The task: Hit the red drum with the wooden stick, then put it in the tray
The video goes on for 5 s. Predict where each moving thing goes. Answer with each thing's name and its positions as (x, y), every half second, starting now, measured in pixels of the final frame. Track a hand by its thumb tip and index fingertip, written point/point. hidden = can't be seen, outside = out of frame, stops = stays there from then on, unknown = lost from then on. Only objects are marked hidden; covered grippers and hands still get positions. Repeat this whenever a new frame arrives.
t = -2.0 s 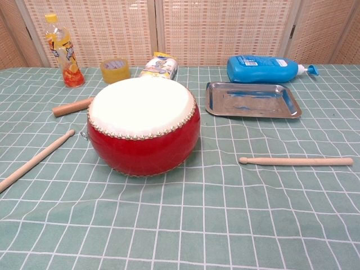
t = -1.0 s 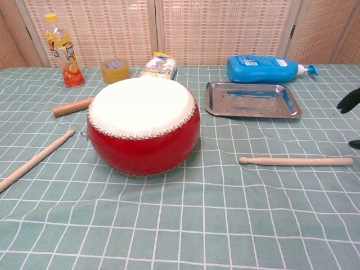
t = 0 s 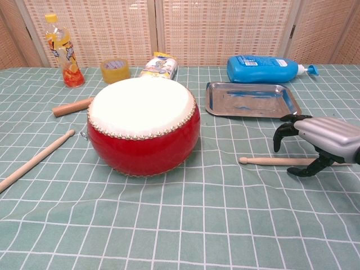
wooden drumstick: (296, 161) (296, 162) (299, 157) (292, 129) (296, 103) (300, 99) (320, 110) (316, 110) (316, 110) (311, 110) (311, 110)
right five-fingered robot hand: (287, 170)/(276, 151) (283, 169)/(278, 157) (287, 161)/(284, 150) (287, 129)/(285, 118) (296, 102)/(283, 96) (301, 102)/(281, 100) (301, 105)/(292, 97) (288, 114)/(279, 106) (282, 128)/(277, 119) (278, 127)/(279, 121) (278, 129)/(280, 120)

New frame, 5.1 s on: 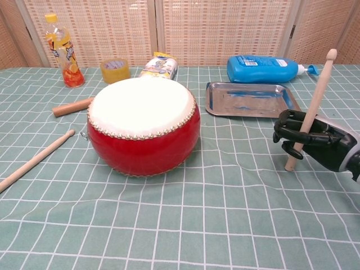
wooden drumstick: (311, 110) (312, 110) (317, 99) (304, 67) (263, 50) (213, 52) (200, 62) (197, 43) (202, 64) (193, 45) (194, 49)
right five-fingered robot hand: (278, 130)/(280, 119) (279, 133)/(287, 121) (284, 118)/(293, 115) (275, 90)/(282, 90) (249, 71)/(251, 66) (219, 60)/(214, 49) (207, 66)/(200, 58) (207, 51)/(203, 38) (208, 69)/(200, 61) (202, 52)/(198, 40) (204, 55)/(198, 44)

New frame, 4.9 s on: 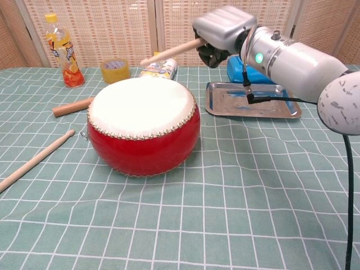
wooden drumstick: (192, 44) (201, 66) (196, 48) (199, 58) (198, 48) (202, 70) (229, 35) (263, 69) (257, 84) (257, 82) (247, 106)
right five-fingered robot hand: (202, 51)/(197, 39) (208, 71)/(200, 62) (205, 53)/(200, 43) (207, 63)/(201, 53) (207, 54)/(202, 42) (210, 75)/(203, 66) (236, 46)/(235, 32) (265, 78)/(268, 66) (257, 91)/(260, 81) (255, 97)/(256, 80) (257, 95)/(259, 67)

